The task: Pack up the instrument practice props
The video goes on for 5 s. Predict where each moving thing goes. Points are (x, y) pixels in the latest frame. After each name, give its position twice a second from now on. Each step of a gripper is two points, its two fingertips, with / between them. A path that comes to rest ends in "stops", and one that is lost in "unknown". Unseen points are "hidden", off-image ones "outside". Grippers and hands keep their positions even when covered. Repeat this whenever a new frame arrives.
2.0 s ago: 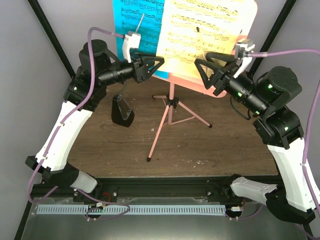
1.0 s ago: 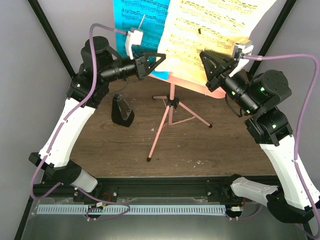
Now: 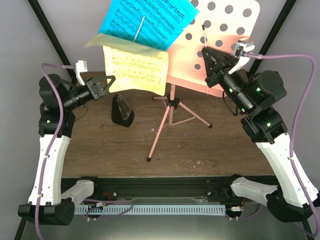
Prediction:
yellow sheet music: (134, 65) (123, 94) (122, 114) (114, 123) (103, 132) (101, 137) (102, 139) stops
robot's left gripper: (114, 78)/(114, 78) (110, 104)/(110, 104) (112, 133)/(112, 133) (109, 147)/(109, 147) (98, 150)/(98, 150) (104, 154)/(104, 154) (94, 152)/(102, 135) (72, 141)/(84, 125) (118, 117)/(130, 114) (158, 112)/(167, 114) (169, 112)/(171, 113)
robot's right gripper: (205, 48)/(205, 48) (196, 55)/(206, 51) (196, 69)/(214, 56) (202, 75)/(223, 62) (204, 76)/(227, 64) (206, 77)/(229, 65) (208, 78)/(232, 67) (221, 80)/(246, 72) (239, 89)/(260, 88) (236, 109)/(251, 114) (215, 115)/(230, 121)

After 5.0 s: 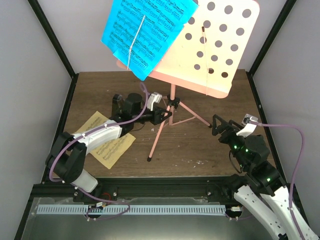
blue sheet music: (147, 32) (128, 35) (145, 31) (149, 32) (150, 32) (150, 32) (149, 31) (149, 31) (150, 31) (150, 32) (155, 33)
pink music stand: (185, 58) (163, 51) (175, 43) (178, 43) stops
robot's left gripper: (169, 112)/(171, 113) (161, 110)/(163, 111) (174, 100)/(176, 100) (155, 100)/(169, 102) (107, 90)/(115, 89) (109, 64)/(112, 63) (115, 57)/(117, 56) (116, 54)/(116, 53) stops
robot's right gripper: (215, 115)/(230, 121) (208, 116)/(223, 121) (205, 117)/(220, 121) (193, 111)/(207, 111) (165, 75)/(172, 67) (148, 43)/(154, 39) (144, 35)/(148, 33) (141, 28)/(145, 27) (142, 30)/(147, 29) (144, 30)/(149, 30) (142, 29)/(142, 29)

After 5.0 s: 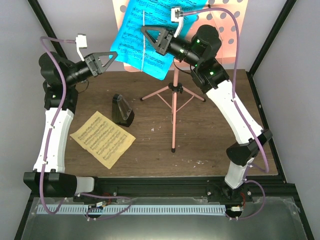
yellow sheet music: (103, 140) (103, 140) (103, 140) (103, 140) (105, 144) (105, 146) (106, 149) stops
blue sheet music: (155, 33) (140, 32) (84, 44) (111, 113) (108, 131) (98, 132) (98, 136) (99, 140) stops
robot's left gripper: (115, 54)/(115, 54) (101, 56)/(101, 56) (80, 80)/(80, 80) (90, 119)/(90, 119) (85, 129)/(85, 129) (71, 135)/(71, 135) (70, 141)/(73, 136) (62, 128)/(75, 115) (113, 101)/(128, 100) (112, 97)/(127, 100) (120, 101)/(132, 103)
robot's right gripper: (142, 29)/(142, 29) (142, 29)/(142, 29) (143, 30)/(146, 30) (162, 47)/(174, 38) (188, 63)/(205, 54) (188, 74)/(207, 68) (195, 89)/(214, 85) (190, 105)/(208, 104) (183, 111)/(195, 110) (175, 114)/(183, 113) (170, 107)/(176, 105)

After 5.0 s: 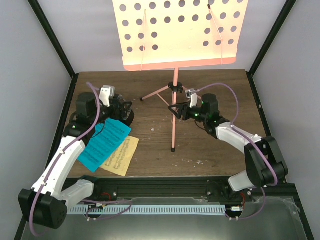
pink music stand: (178, 43) (179, 44) (187, 47) (186, 51) (183, 52) stops
robot's left gripper: (119, 100)/(131, 103) (121, 102)/(134, 105) (121, 102)/(133, 105) (121, 102)/(133, 104) (121, 102)/(133, 105) (117, 100)/(130, 103) (113, 100)/(127, 102) (110, 100)/(124, 102) stops
robot's right gripper: (170, 107)/(176, 105) (170, 106)/(172, 105) (176, 109)/(177, 108) (169, 113)/(171, 113) (169, 114)/(183, 114) (189, 109)/(199, 115) (185, 95)/(187, 105) (183, 93)/(184, 103) (180, 95)/(180, 101) (181, 96)/(181, 100) (179, 96)/(179, 103)

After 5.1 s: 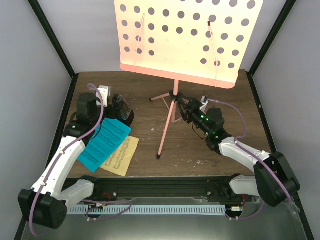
robot's left gripper: (109, 100)/(123, 102) (109, 100)/(123, 102) (109, 100)/(123, 102) (109, 100)/(123, 102) (109, 100)/(123, 102) (109, 100)/(123, 102) (109, 100)/(123, 102) (109, 100)/(123, 102) (109, 100)/(123, 102) (128, 104)/(140, 108) (160, 119)/(169, 124)
robot's right gripper: (179, 96)/(179, 103) (180, 97)/(179, 102) (180, 98)/(181, 102) (184, 95)/(184, 105) (186, 97)/(183, 109) (182, 96)/(179, 104) (182, 98)/(180, 102) (181, 98)/(179, 102) (181, 99)/(180, 100) (182, 99)/(182, 101) (185, 101)/(185, 102)

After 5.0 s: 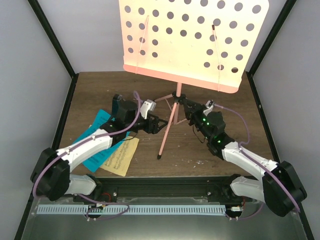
robot's left gripper: (159, 118)/(167, 123) (167, 122)/(174, 126) (174, 126)/(175, 127) (172, 127)/(173, 128) (162, 121)/(170, 128) (162, 122)/(170, 128) (165, 122)/(172, 127) (167, 123)/(171, 126) (171, 123)/(172, 124) (170, 123)/(172, 124) (165, 119)/(172, 124)
robot's right gripper: (184, 100)/(184, 101) (186, 101)/(186, 102) (187, 103)/(187, 103) (183, 103)/(184, 103) (186, 110)/(203, 104) (187, 112)/(201, 110) (186, 113)/(195, 110) (181, 105)/(184, 103) (182, 102)/(183, 101) (181, 103)/(182, 102) (184, 115)/(197, 106)

